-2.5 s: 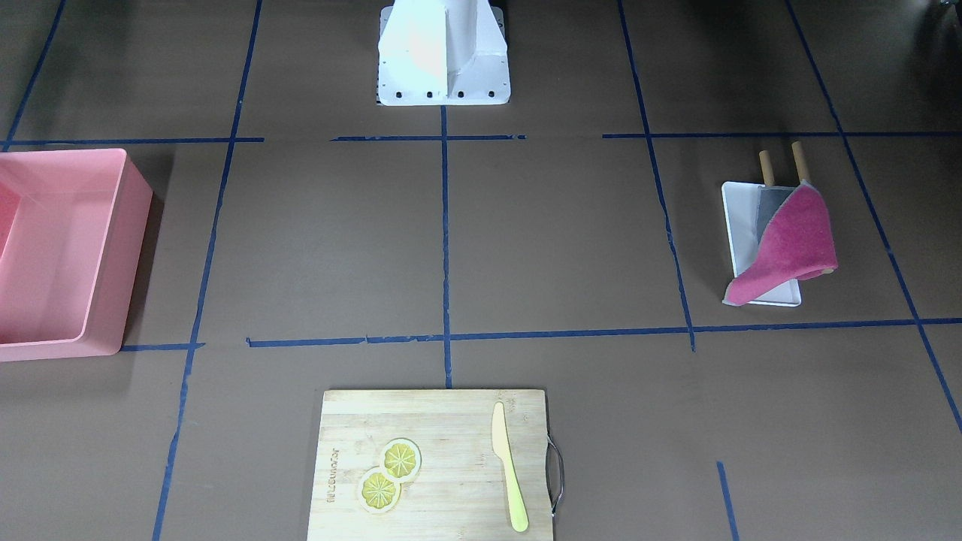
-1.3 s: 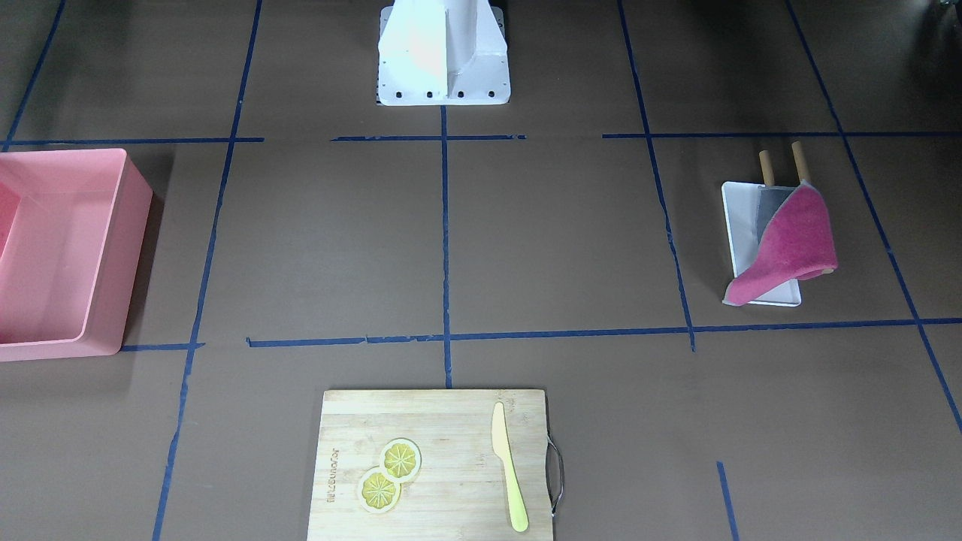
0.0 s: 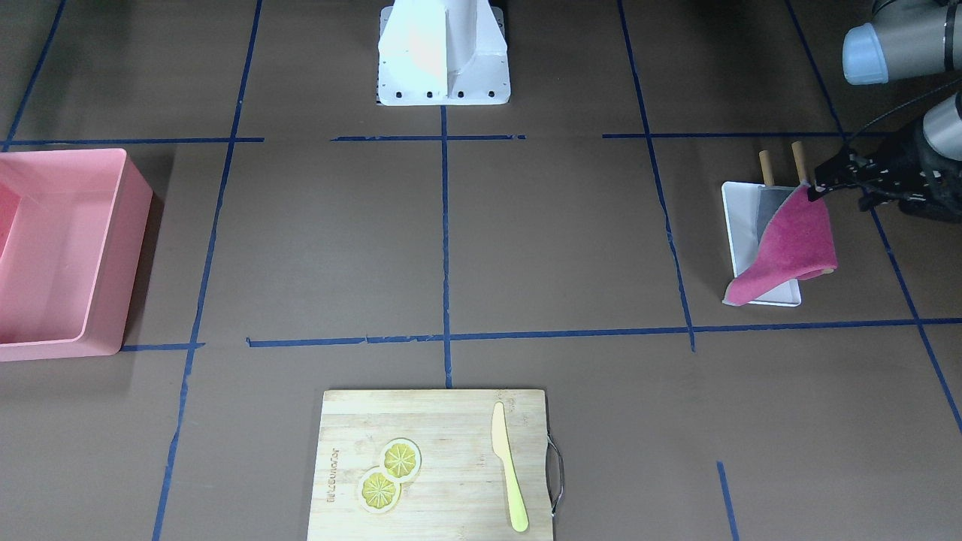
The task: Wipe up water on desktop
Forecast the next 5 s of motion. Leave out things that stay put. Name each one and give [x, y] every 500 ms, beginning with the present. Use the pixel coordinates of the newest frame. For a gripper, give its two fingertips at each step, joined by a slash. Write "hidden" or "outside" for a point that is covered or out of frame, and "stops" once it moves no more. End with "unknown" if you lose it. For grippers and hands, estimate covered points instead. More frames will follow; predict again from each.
pink and grey cloth: [788, 245] [788, 245] [788, 245] [788, 245] [787, 245] [786, 244] [751, 236] [670, 220] [589, 204] [531, 210] [474, 217]
robot's left gripper: [858, 206]/[810, 197] [842, 208]/[800, 201] [828, 209]/[806, 205] [827, 211]/[802, 207] [821, 213]/[805, 210] [812, 211]/[809, 210] [793, 201]/[790, 201] [745, 193]/[744, 192] [606, 174]/[604, 173] [521, 187]/[519, 187] [454, 201]/[452, 201]
robot's right gripper: outside outside outside outside outside outside outside outside [26, 191]/outside [231, 203]/[173, 229] [361, 167]/[307, 198]

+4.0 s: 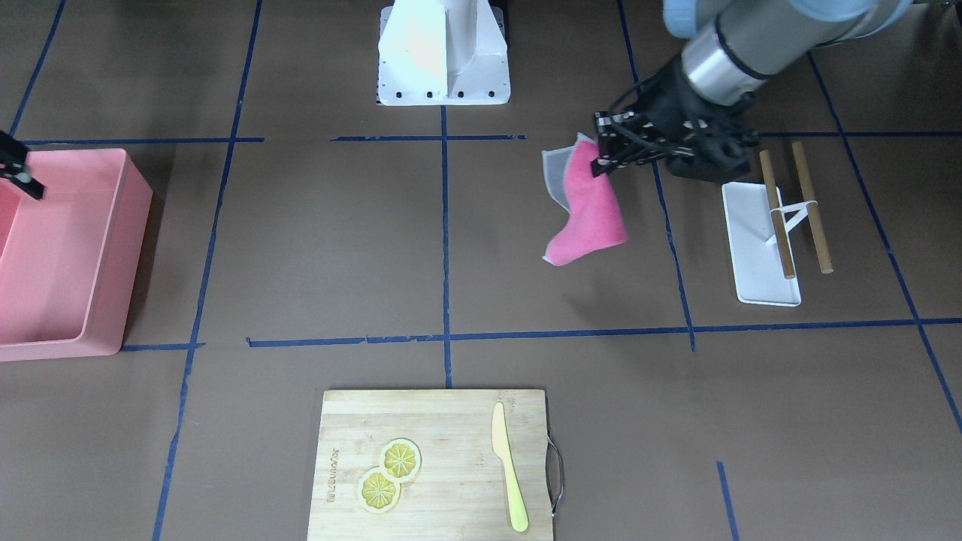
pink and grey cloth: [583, 203] [527, 210] [470, 218] [424, 222] [416, 215] [414, 201] [412, 187] [410, 187] [407, 191] [388, 187] [360, 184]
robot's left gripper: [598, 173]/[596, 173] [515, 189]/[513, 189] [450, 201]/[448, 201] [416, 190]/[414, 190] [408, 180]/[406, 181] [404, 163]/[402, 163] [402, 149]/[400, 149] [402, 147]/[400, 148] [402, 146]/[398, 147] [430, 143]/[379, 149] [461, 164]/[401, 173]
robot's right gripper: [39, 194]/outside [246, 200]/[189, 227] [366, 165]/[313, 196] [414, 149]/[360, 179] [424, 147]/[371, 175] [427, 146]/[374, 172] [429, 142]/[378, 167] [418, 153]/[387, 167] [394, 164]/[392, 165] [387, 165]/[386, 166] [340, 161]/[339, 162]

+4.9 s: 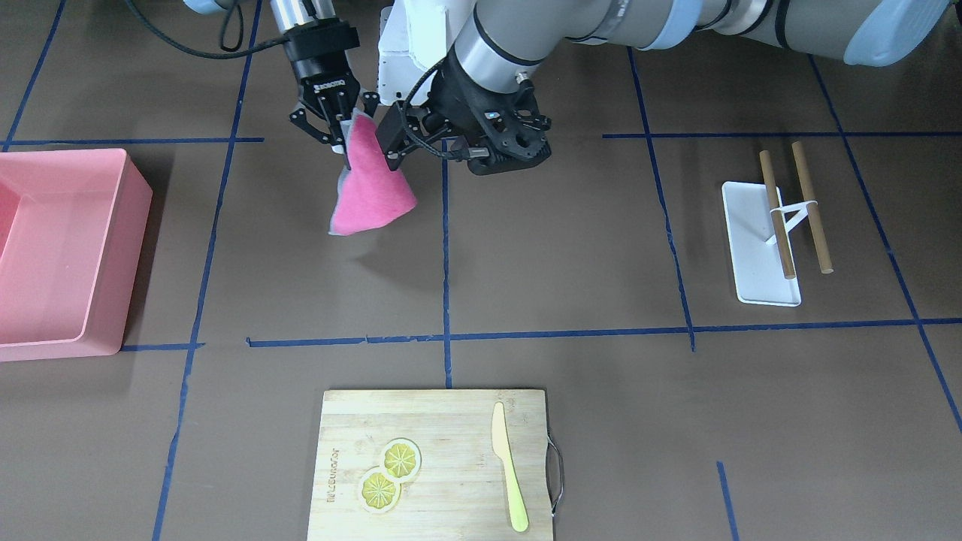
pink and grey cloth: [368, 180] [335, 196] [302, 212] [332, 220] [379, 222] [348, 225] [318, 227] [346, 232] [344, 227] [260, 217] [166, 213]
robot's left gripper: [451, 156]/[391, 164] [510, 192]/[452, 201] [583, 221]/[527, 229] [610, 225]/[555, 233] [637, 221]/[582, 226] [653, 222]/[598, 226] [673, 228]/[617, 232] [739, 239]/[681, 239] [794, 247]/[733, 243] [828, 251]/[766, 244] [864, 252]/[799, 241]
robot's right gripper: [354, 164]/[352, 164] [299, 169]/[297, 170] [265, 186]/[264, 186] [375, 203]/[374, 203] [389, 195]/[388, 195] [270, 193]/[268, 193] [272, 203]/[271, 203] [380, 210]/[379, 210] [348, 205]/[347, 205] [237, 186]/[236, 186] [87, 172]/[85, 172]

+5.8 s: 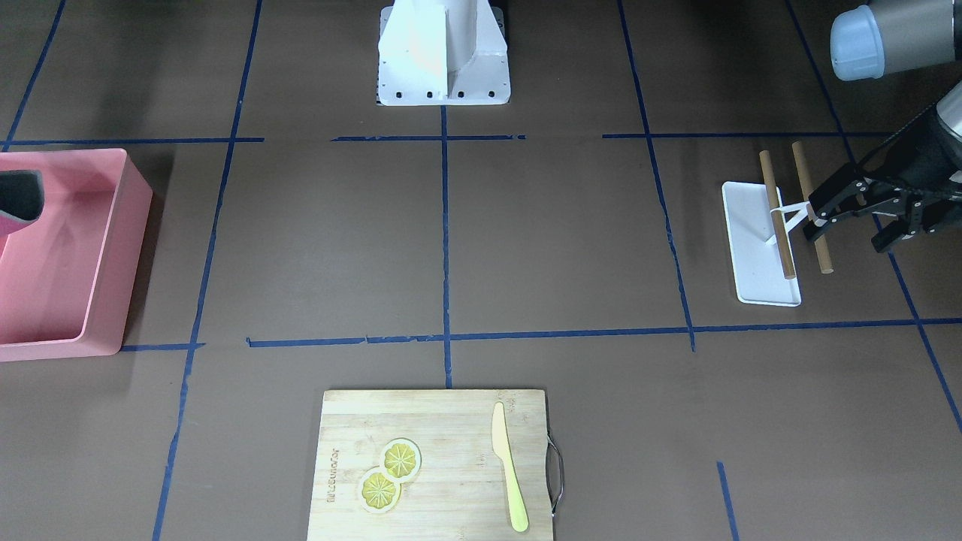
pink and grey cloth: [6, 207] [28, 226] [49, 245] [60, 254] stops
robot's left gripper: [870, 249]/[806, 238] [871, 248]/[807, 238] [871, 248]/[807, 238] [883, 247]/[818, 236] outside/[922, 232] outside outside outside stops
robot's right gripper: outside outside [10, 214]/outside [10, 200]/outside outside outside outside stops

